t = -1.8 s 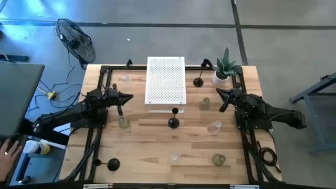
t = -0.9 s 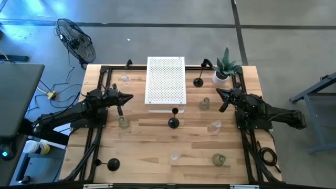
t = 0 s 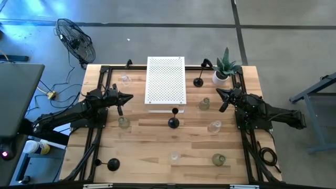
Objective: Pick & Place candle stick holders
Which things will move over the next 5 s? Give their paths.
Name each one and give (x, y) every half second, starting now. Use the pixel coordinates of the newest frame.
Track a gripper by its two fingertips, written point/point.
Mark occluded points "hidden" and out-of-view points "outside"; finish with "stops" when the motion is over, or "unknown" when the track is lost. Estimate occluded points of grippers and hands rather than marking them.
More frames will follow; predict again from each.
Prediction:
robot's right gripper: (216, 89)/(216, 89) (220, 85)/(220, 85) (224, 81)/(224, 81) (218, 87)/(218, 87) (209, 92)/(210, 92) (212, 94)/(214, 92) (206, 103)/(211, 98) (202, 95)/(210, 89) (202, 94)/(209, 88) (203, 101)/(210, 95) (202, 103)/(208, 97)

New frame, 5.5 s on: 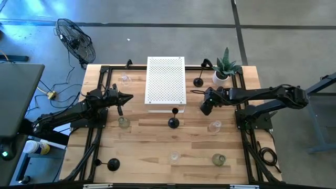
green glass candle holder: (204, 104) (204, 104) (201, 96) (193, 79) (170, 59) stops
robot's right gripper: (203, 104)/(207, 99) (203, 104)/(206, 101) (202, 102)/(205, 97) (192, 77)/(195, 72) (170, 57)/(173, 53) (168, 59)/(170, 54) stops

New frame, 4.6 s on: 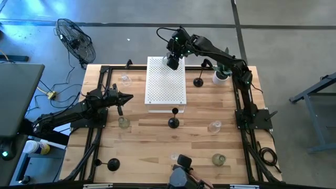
robot's left gripper: (133, 96)/(133, 96) (133, 96)/(133, 97) (133, 96)/(133, 97) (133, 96)/(133, 97) (133, 96)/(133, 97) (133, 96)/(133, 96) (133, 96)/(133, 97) (133, 96)/(133, 97) (133, 96)/(133, 96) (133, 97)/(133, 98) (133, 104)/(133, 104)
robot's right gripper: (168, 58)/(170, 53) (168, 59)/(171, 53) (173, 54)/(176, 48) (177, 68)/(178, 67) (173, 65)/(173, 65) (172, 62)/(172, 62) (174, 62)/(174, 62) (176, 78)/(176, 78) (198, 84)/(198, 84) (202, 86)/(202, 86) (200, 83)/(200, 83)

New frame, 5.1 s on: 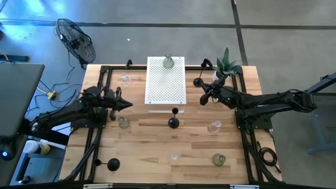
black metal candlestick: (174, 119) (174, 119) (174, 119) (174, 119) (174, 120) (174, 120) (176, 99) (178, 79) (180, 61) (181, 54) (180, 54)
robot's left gripper: (133, 105)/(133, 105) (137, 116)/(137, 116) (145, 122)/(145, 122) (145, 109)/(145, 109) (143, 100)/(143, 100) (142, 98)/(142, 98) (142, 93)/(142, 93) (139, 87)/(139, 87) stops
robot's right gripper: (200, 83)/(200, 83) (199, 83)/(199, 83) (193, 98)/(193, 98) (182, 116)/(183, 108) (170, 116)/(172, 108) (171, 114)/(171, 114) (174, 101)/(174, 101) (182, 53)/(182, 53) (179, 44)/(179, 43) stops

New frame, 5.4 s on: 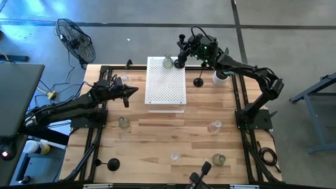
robot's left gripper: (138, 88)/(138, 88) (138, 86)/(138, 86) (138, 86)/(138, 86) (138, 86)/(138, 86) (138, 86)/(138, 86) (138, 87)/(138, 87) (127, 81)/(127, 81) (121, 73)/(127, 76) (120, 71)/(128, 75) (120, 72)/(127, 76) (122, 73)/(127, 76)
robot's right gripper: (177, 44)/(177, 44) (177, 44)/(177, 44) (176, 44)/(177, 44) (177, 45)/(180, 42) (185, 47)/(189, 42) (187, 63)/(187, 63) (188, 86)/(188, 86) (189, 90)/(189, 90) stops

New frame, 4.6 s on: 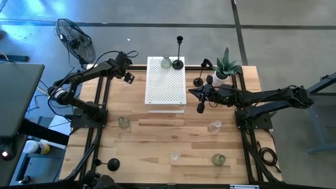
clear glass candle holder: (125, 80) (125, 80) (126, 76) (134, 68) (143, 62) (149, 62) (150, 63) (150, 63) (146, 66) (141, 75) (139, 77)
robot's left gripper: (120, 72)/(127, 76) (122, 74)/(127, 76) (123, 72)/(127, 75) (127, 57)/(131, 60) (143, 54)/(147, 58) (147, 53)/(151, 57) (149, 53)/(152, 57) (149, 54)/(152, 58) (149, 54)/(153, 60) (147, 55)/(149, 58) (141, 64)/(141, 64)

